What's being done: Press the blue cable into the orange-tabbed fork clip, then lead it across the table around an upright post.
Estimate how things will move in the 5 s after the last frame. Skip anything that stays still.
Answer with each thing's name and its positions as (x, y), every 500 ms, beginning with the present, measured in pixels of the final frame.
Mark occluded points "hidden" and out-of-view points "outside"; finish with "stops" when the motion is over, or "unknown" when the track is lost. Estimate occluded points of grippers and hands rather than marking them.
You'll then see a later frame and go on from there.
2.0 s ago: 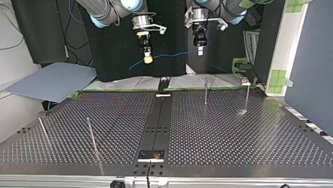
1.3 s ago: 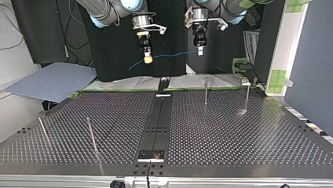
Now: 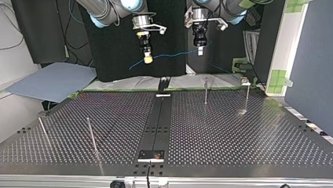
robot's right gripper: (148, 60) (148, 60) (148, 60) (148, 60) (148, 60) (148, 60) (148, 60) (148, 60) (152, 59) (150, 51) (149, 50)

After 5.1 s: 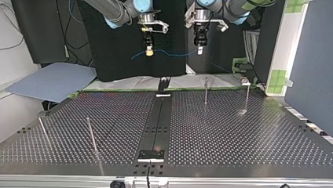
blue cable: (171, 55) (178, 57) (183, 60) (186, 65) (189, 70) (189, 73) (187, 74) (185, 75) (185, 77) stops
robot's left gripper: (200, 54) (206, 60) (210, 63) (216, 71) (227, 76) (221, 77) (220, 75) (222, 76) (219, 72) (220, 78) (221, 76)
robot's right gripper: (150, 52) (157, 56) (161, 59) (162, 62) (161, 65) (162, 69) (158, 71) (157, 73) stops

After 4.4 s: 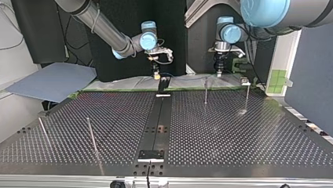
blue cable: (186, 78) (186, 78) (186, 77) (187, 77) (186, 78) (185, 78) (183, 82) (182, 86) stops
robot's left gripper: (219, 77) (221, 78) (221, 78) (222, 78) (221, 78) (220, 78) (218, 82) (217, 88) (217, 90) (217, 89) (219, 85)
robot's right gripper: (157, 76) (156, 76) (157, 76) (157, 75) (157, 76) (157, 76) (155, 76) (152, 79) (148, 86) stops

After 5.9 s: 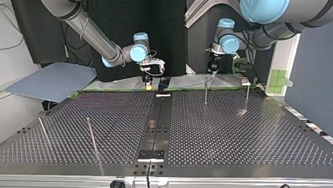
robot's left gripper: (212, 74) (212, 78) (211, 76) (209, 74) (209, 74) (209, 74) (206, 71) (199, 73) (196, 79) (195, 86) (194, 82)

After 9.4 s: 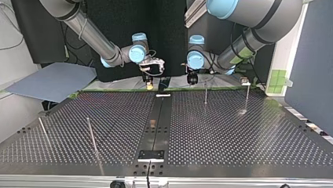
blue cable: (178, 87) (178, 87) (178, 86) (178, 86) (178, 86) (176, 86) (171, 86) (167, 92) (163, 102) (159, 114) (152, 126)
robot's left gripper: (192, 87) (195, 88) (194, 88) (190, 89) (190, 89) (190, 88) (186, 86) (187, 86) (185, 100) (187, 112) (191, 131)
robot's right gripper: (150, 86) (150, 86) (150, 85) (151, 85) (150, 85) (149, 85) (147, 89) (143, 96) (138, 105) (132, 116) (118, 129)

